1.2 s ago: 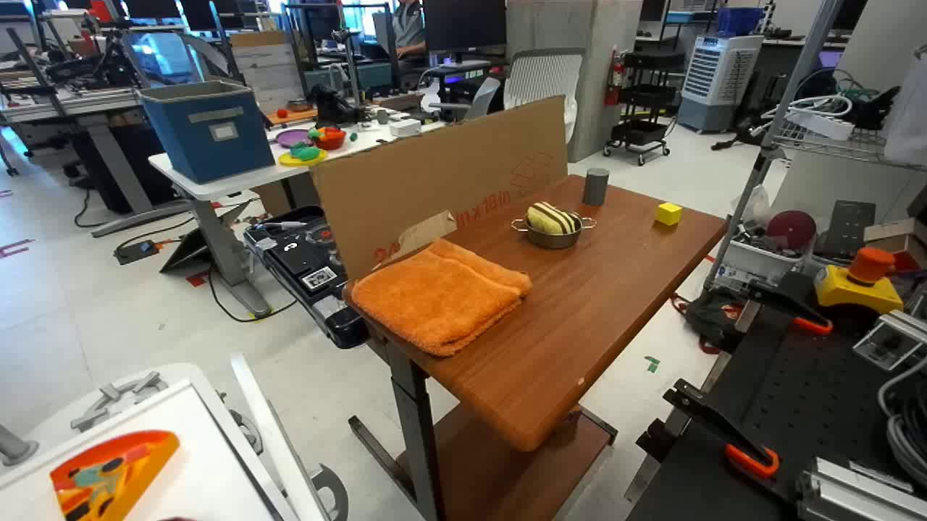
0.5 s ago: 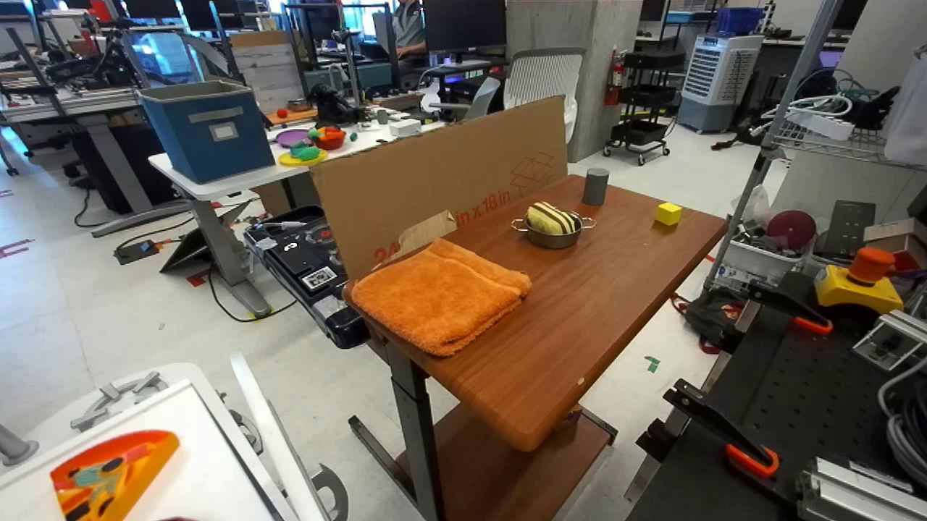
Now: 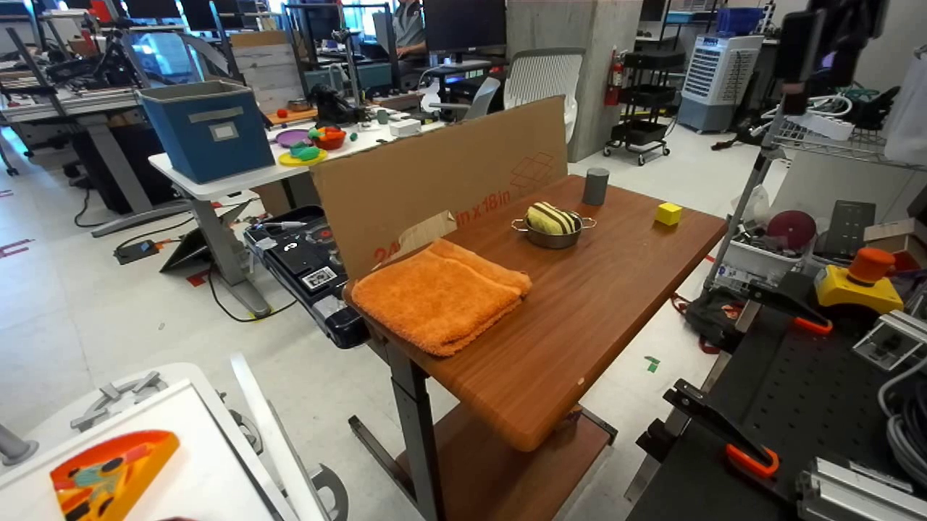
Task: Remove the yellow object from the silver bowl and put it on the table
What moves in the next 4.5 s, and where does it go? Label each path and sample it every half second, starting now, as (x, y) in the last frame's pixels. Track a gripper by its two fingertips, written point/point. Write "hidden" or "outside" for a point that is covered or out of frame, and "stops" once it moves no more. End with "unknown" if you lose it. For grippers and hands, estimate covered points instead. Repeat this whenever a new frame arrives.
yellow sponge with dark stripes: (550, 220) (550, 220) (550, 220) (550, 220) (550, 220) (550, 205) (568, 190) (610, 197) (643, 207) (650, 222)
gripper: (837, 86)/(795, 113) (673, 136)/(624, 149) (607, 164)/(559, 176) (586, 200)/(540, 214) (568, 220)/(543, 229) (555, 209)/(547, 211) (556, 191)/(549, 193) (601, 211)/(595, 213) (657, 204)/(651, 206) (658, 222)/(653, 224)

